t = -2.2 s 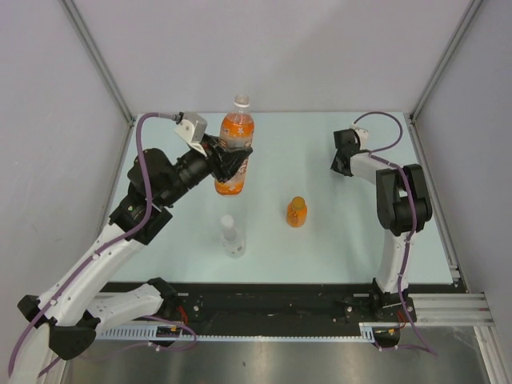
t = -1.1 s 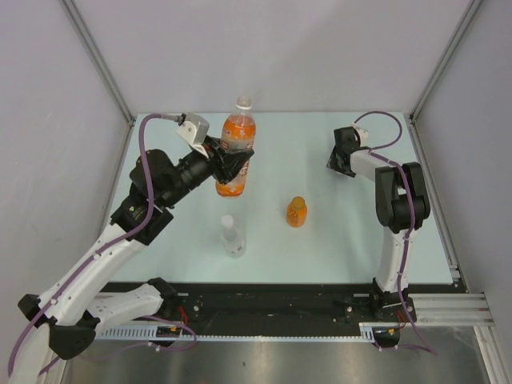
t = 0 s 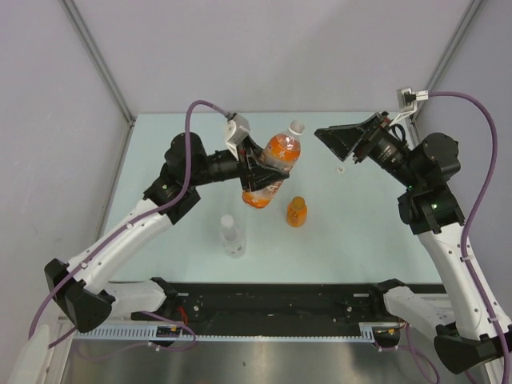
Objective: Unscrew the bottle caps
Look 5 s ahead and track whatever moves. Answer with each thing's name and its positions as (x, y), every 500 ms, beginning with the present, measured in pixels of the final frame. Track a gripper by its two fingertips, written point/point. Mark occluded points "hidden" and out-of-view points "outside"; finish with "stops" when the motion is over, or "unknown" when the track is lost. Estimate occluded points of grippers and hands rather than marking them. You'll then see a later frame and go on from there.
tall orange drink bottle: (273, 167) (278, 176) (282, 183) (282, 183) (281, 180) (279, 178) (278, 179) (282, 171) (336, 136) (363, 141) (367, 143)
robot's left gripper: (286, 164)/(289, 174) (292, 172)/(295, 182) (295, 183)/(297, 192) (295, 181)/(298, 192) (294, 179)/(298, 189) (291, 174)/(295, 184) (291, 178)/(295, 188) (277, 156)/(294, 179) (226, 137)/(254, 154) (215, 150)/(243, 163) (216, 154)/(245, 165)
robot's right gripper: (317, 130)/(328, 127) (296, 147)/(305, 140) (298, 143)/(301, 141) (299, 145)/(303, 142) (299, 147)/(306, 143) (302, 149)/(311, 144) (300, 146)/(304, 144) (308, 143)/(312, 141) (355, 112)/(364, 114) (375, 110)/(383, 113) (379, 120)/(386, 123)

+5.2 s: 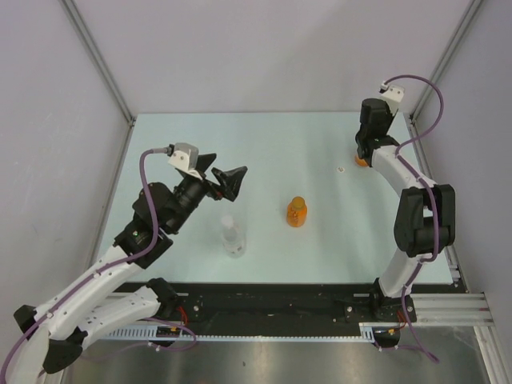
short orange juice bottle: (297, 213) (297, 213) (297, 213) (297, 213) (297, 213) (297, 213) (297, 212) (295, 208) (296, 198) (307, 162) (297, 170)
orange bottle cap: (298, 202) (298, 202) (298, 202) (298, 202) hidden hidden hidden hidden hidden (330, 150) (317, 161)
robot's left gripper: (217, 155)/(246, 166) (219, 156)/(248, 168) (220, 157)/(248, 169) (220, 157)/(249, 169) (217, 157)/(246, 168) (212, 155)/(242, 164) (213, 157)/(242, 166) (214, 157)/(243, 167) (217, 155)/(246, 165) (248, 139)/(271, 162) (269, 147)/(275, 176)
robot's right gripper: (377, 120)/(385, 123) (374, 121)/(381, 124) (369, 120)/(384, 127) (368, 114)/(390, 123) (359, 100)/(384, 111) (281, 177)/(305, 174) (283, 195)/(307, 192) (288, 202)/(301, 201) (294, 187)/(307, 186) (318, 150)/(327, 152) (312, 154)/(314, 154)

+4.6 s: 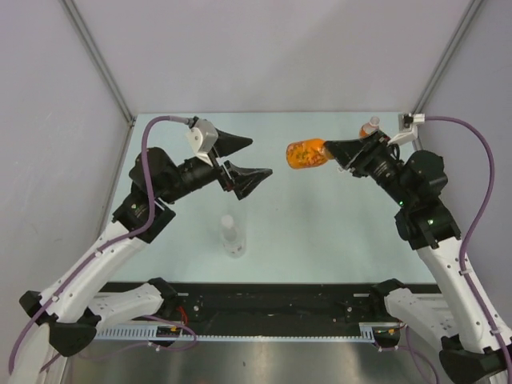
short orange juice bottle: (310, 154) (294, 175) (285, 183) (282, 184) (280, 184) (279, 183) (279, 173) (286, 174) (279, 167) stops
orange bottle cap: (330, 150) (313, 164) (303, 170) (297, 170) (295, 170) (294, 170) (294, 161) (298, 161) (290, 153) stops
robot's left gripper: (252, 140)/(271, 168) (273, 151)/(277, 179) (286, 170)/(285, 197) (288, 176)/(287, 204) (288, 176)/(288, 204) (288, 184)/(288, 200) (286, 174)/(290, 193) (285, 170)/(299, 188) (275, 162)/(293, 178) stops
robot's right gripper: (326, 143)/(332, 146) (310, 158)/(312, 158) (293, 169)/(296, 165) (291, 169)/(294, 164) (288, 170)/(291, 165) (288, 170)/(291, 164) (294, 162)/(303, 153) (292, 149)/(306, 149) (293, 149)/(308, 154) (285, 152)/(296, 155) (285, 153)/(294, 155)

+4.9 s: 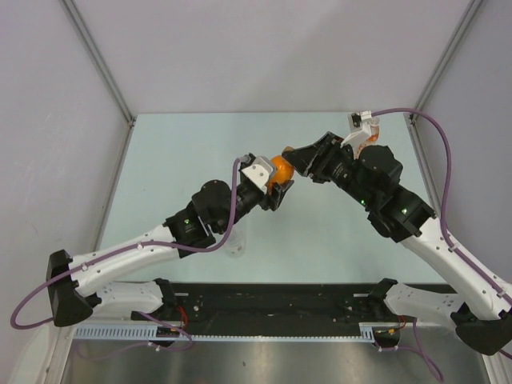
short orange juice bottle: (278, 170) (281, 175) (283, 180) (284, 194) (284, 212) (284, 212) (291, 199) (292, 168) (277, 163) stops
orange bottle cap: (289, 154) (293, 160) (298, 166) (302, 183) (305, 202) (305, 202) (309, 187) (304, 153) (286, 150) stops
robot's left gripper: (275, 164)/(293, 180) (277, 167)/(293, 185) (291, 175)/(296, 195) (301, 204)/(287, 222) (299, 220)/(283, 228) (298, 220)/(283, 227) (306, 206)/(292, 217) (297, 167)/(303, 184) (274, 161)/(290, 176) (270, 160)/(289, 175) (267, 156)/(287, 170)
robot's right gripper: (285, 153)/(294, 155) (285, 155)/(295, 156) (287, 164)/(295, 157) (292, 195)/(293, 179) (299, 212)/(296, 193) (299, 213)/(297, 189) (301, 196)/(310, 162) (320, 166)/(335, 138) (298, 140)/(318, 134) (282, 143)/(303, 144) (278, 147)/(297, 149)

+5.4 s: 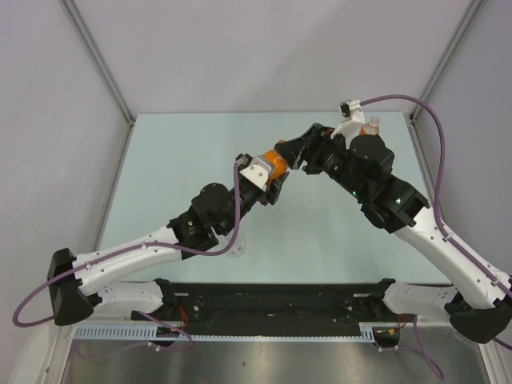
short orange juice bottle: (273, 164) (271, 167) (270, 170) (273, 185) (276, 204) (276, 209) (275, 204) (267, 183) (246, 154) (230, 156) (226, 161)
orange bottle cap: (282, 148) (282, 151) (282, 154) (288, 171) (295, 194) (303, 207) (320, 210) hidden hidden hidden hidden
robot's left gripper: (268, 157)/(288, 172) (269, 158)/(288, 173) (270, 163)/(285, 181) (285, 183)/(284, 204) (289, 207)/(276, 225) (287, 215)/(271, 229) (289, 207)/(273, 224) (288, 180)/(284, 199) (253, 151)/(264, 167) (234, 157)/(249, 169) (229, 159)/(244, 171)
robot's right gripper: (277, 145)/(293, 146) (277, 145)/(288, 146) (276, 151)/(285, 148) (283, 175)/(287, 163) (291, 204)/(291, 186) (295, 215)/(292, 196) (314, 221)/(312, 200) (328, 141)/(340, 133) (353, 158)/(364, 162) (360, 173)/(370, 179) (346, 184)/(356, 189)

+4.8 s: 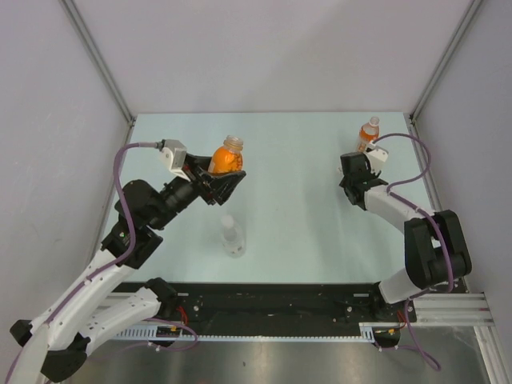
short orange juice bottle: (226, 160) (228, 163) (229, 163) (229, 163) (230, 164) (236, 168) (255, 181) (266, 191) (271, 197) (272, 198) (295, 175)
robot's left gripper: (228, 158)/(244, 170) (231, 161)/(246, 173) (232, 162)/(247, 174) (232, 163)/(247, 174) (232, 163)/(247, 175) (233, 164)/(248, 176) (251, 169)/(263, 184) (276, 192)/(278, 213) (282, 194)/(283, 215) (282, 194)/(284, 215) (269, 174)/(279, 203)
robot's right gripper: (351, 181)/(361, 187) (340, 192)/(350, 197) (337, 186)/(346, 190) (336, 185)/(345, 189) (329, 185)/(345, 191) (320, 179)/(341, 186) (308, 151)/(325, 149) (290, 176)/(298, 164) (273, 194)/(281, 183) (276, 192)/(281, 185) (287, 179)/(295, 173)

